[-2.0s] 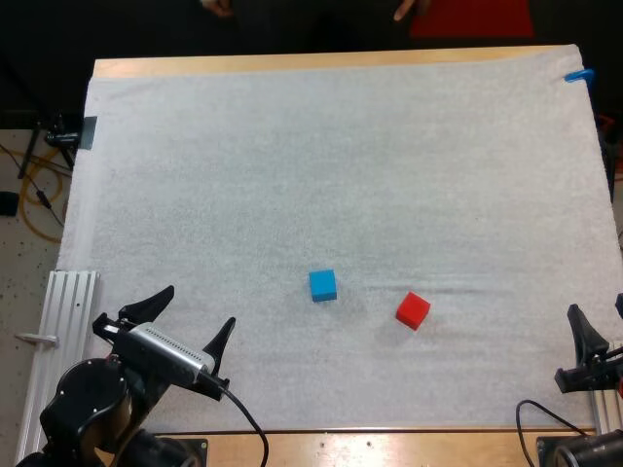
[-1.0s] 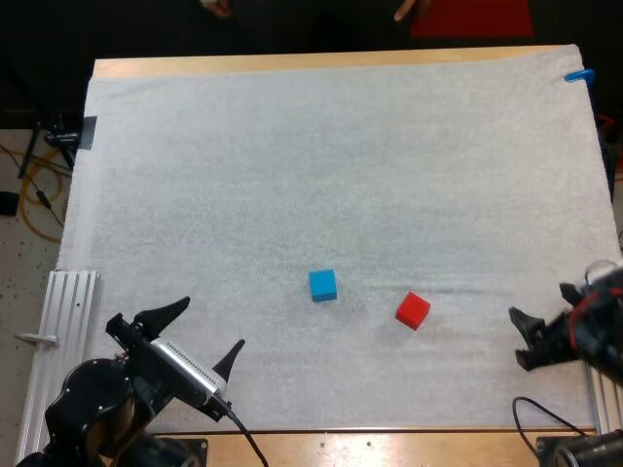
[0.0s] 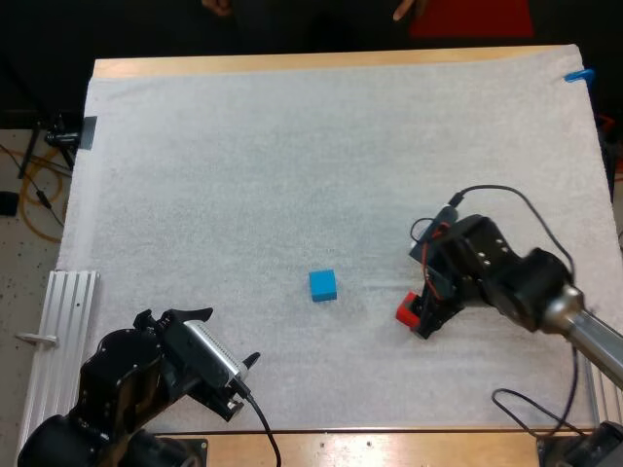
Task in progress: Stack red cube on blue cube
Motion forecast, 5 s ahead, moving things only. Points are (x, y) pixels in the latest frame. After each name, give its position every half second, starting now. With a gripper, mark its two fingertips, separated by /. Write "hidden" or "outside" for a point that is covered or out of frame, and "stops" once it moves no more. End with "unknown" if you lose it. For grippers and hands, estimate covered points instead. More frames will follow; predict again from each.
red cube: (413, 310) (413, 310) (412, 311) (394, 296) (362, 279) (343, 277) (333, 277) (339, 279) (355, 277) (370, 276) (377, 275)
robot's right gripper: (413, 304)/(428, 261) (402, 319)/(412, 278) (405, 318)/(411, 295) (389, 286)/(396, 262) (360, 280)/(366, 255) (335, 277)/(341, 252) (326, 285)/(331, 260) (328, 286)/(336, 248) (330, 282)/(341, 242) (364, 262)/(387, 223) (380, 250)/(411, 214)

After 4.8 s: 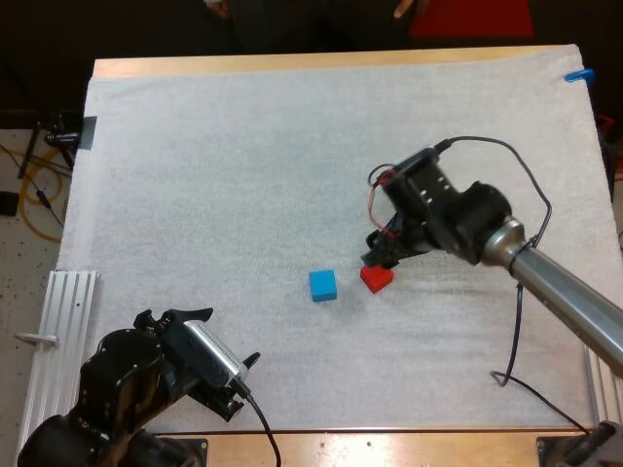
red cube: (377, 275) (377, 275) (377, 275) hidden hidden hidden hidden hidden hidden (321, 276) (321, 276)
robot's left gripper: (212, 315)/(256, 351) (211, 319)/(255, 354) (211, 319)/(255, 354) (211, 319)/(255, 354) (211, 319)/(255, 354) (211, 319)/(255, 354) (211, 319)/(255, 354) (211, 319)/(255, 354) (211, 319)/(255, 354) (202, 294)/(251, 325) (130, 211)/(191, 222)
robot's right gripper: (379, 246)/(412, 207) (375, 267)/(402, 232) (367, 284)/(390, 251) (377, 279)/(390, 259) (344, 266)/(353, 243) (326, 273)/(334, 249) (321, 280)/(329, 257) (319, 282)/(326, 258) (317, 283)/(325, 256) (314, 255)/(326, 226) (413, 125)/(442, 104)

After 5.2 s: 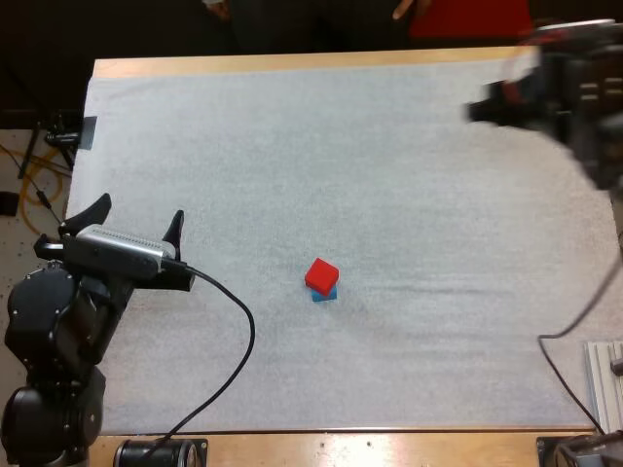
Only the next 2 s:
robot's left gripper: (116, 200)/(180, 211) (113, 200)/(178, 211) (87, 279)/(158, 291) (110, 342)/(174, 350) (123, 329)/(182, 334)
robot's right gripper: (484, 92)/(519, 75) outside (601, 261)/outside (619, 314)/outside (581, 321)/outside

